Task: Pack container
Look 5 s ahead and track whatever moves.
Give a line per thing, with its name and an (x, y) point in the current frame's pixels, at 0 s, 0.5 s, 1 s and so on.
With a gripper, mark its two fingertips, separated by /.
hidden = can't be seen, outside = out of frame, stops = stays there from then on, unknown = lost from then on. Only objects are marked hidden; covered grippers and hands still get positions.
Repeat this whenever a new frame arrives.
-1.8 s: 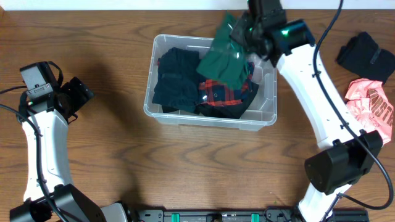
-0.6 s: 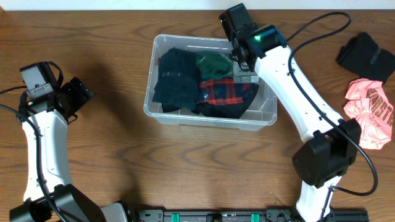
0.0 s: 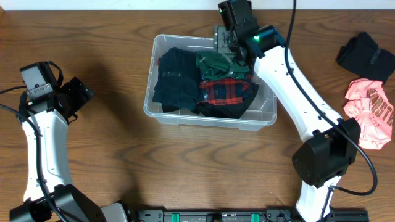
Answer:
pink printed garment: (369, 113) (369, 113) (369, 113) (369, 113) (369, 113) (369, 113) (369, 113) (368, 111) (361, 95) (311, 63) (263, 66)
robot's right gripper: (223, 37)/(244, 36) (226, 70)/(228, 70) (224, 70)/(231, 69) (281, 53)/(314, 58) (350, 84)/(375, 107) (372, 105)/(391, 129) (384, 126)/outside (379, 129)/(384, 135) (366, 109)/(366, 109) (333, 43)/(333, 43) (243, 77)/(243, 77)

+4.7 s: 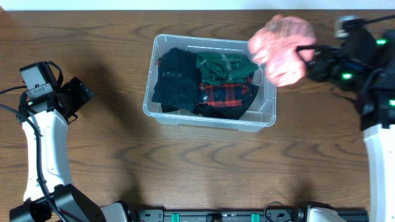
pink printed garment: (281, 49) (251, 76) (220, 104) (228, 102) (236, 100) stops
robot's right gripper: (291, 51)/(291, 51) (229, 98)/(229, 98) (229, 99)/(229, 99) (259, 85)/(274, 82) (263, 80)/(265, 79) (231, 98)/(231, 98) (233, 92)/(234, 91) (323, 37)/(354, 44) (358, 42)/(383, 55) outside (380, 68)/outside

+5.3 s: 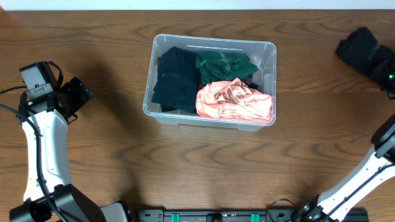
black taped garment: (365, 54) (349, 50) (326, 17) (234, 36) (191, 67) (178, 86) (181, 90) stops
robot's right gripper: (376, 68)/(378, 70) (360, 63)/(360, 64) (352, 14)/(353, 14) (242, 41)/(242, 41) (198, 71)/(198, 71) (187, 80)/(188, 80) (192, 91)/(210, 85) (200, 85)/(200, 85) (198, 94)/(198, 94) (215, 68)/(247, 58) (275, 83)/(314, 81)

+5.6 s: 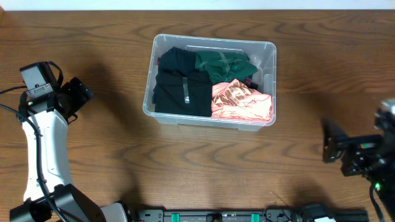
robot's left gripper: (60, 110)/(83, 90) (59, 110)/(83, 90) (60, 110)/(83, 90) (59, 110)/(83, 90) (60, 110)/(83, 90) (60, 110)/(83, 90) (58, 105)/(85, 84) (95, 83)/(129, 73) (99, 110)/(130, 103) (100, 121)/(134, 118) (100, 124)/(134, 122)
robot's right gripper: (328, 113)/(381, 109) (305, 105)/(347, 102) (287, 121)/(322, 116) (283, 125)/(318, 121) stops

